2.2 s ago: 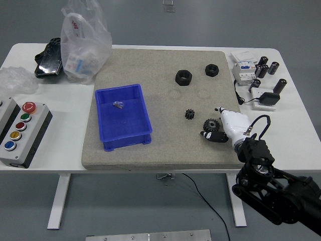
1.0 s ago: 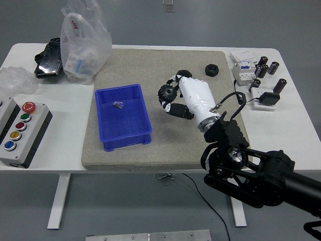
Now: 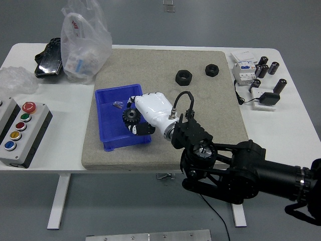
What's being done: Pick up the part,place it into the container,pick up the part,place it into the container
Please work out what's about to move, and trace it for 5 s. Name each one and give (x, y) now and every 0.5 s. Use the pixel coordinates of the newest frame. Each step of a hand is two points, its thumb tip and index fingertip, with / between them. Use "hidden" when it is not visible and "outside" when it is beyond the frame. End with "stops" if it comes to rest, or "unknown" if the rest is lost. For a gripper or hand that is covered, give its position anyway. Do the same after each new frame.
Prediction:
large black gear: (131, 117) (128, 122) (122, 126) stops
white and black robot hand: (127, 125)/(128, 107) (127, 128)/(127, 107) (136, 119)/(141, 90) (167, 105)/(182, 79) (180, 114)/(193, 92) (187, 115)/(191, 104) (188, 107)/(189, 103) (190, 101)/(191, 99) (186, 115)/(189, 102) (182, 128)/(188, 108) (185, 128)/(190, 114)

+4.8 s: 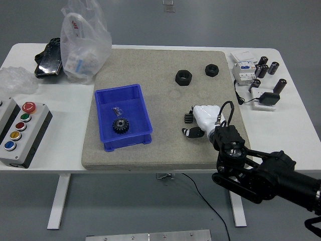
small black gear: (189, 118) (191, 120) (152, 107) (128, 109) (128, 118) (138, 130) (141, 132) stops
white and black robot hand: (183, 130)/(190, 113) (189, 126)/(189, 115) (150, 114)/(149, 103) (127, 116)/(125, 105) (127, 125)/(123, 109) (125, 122)/(127, 94) (169, 87)/(178, 64) (239, 61)/(251, 51) (283, 61)/(290, 56) (284, 67)/(288, 64) (267, 61)/(271, 58)

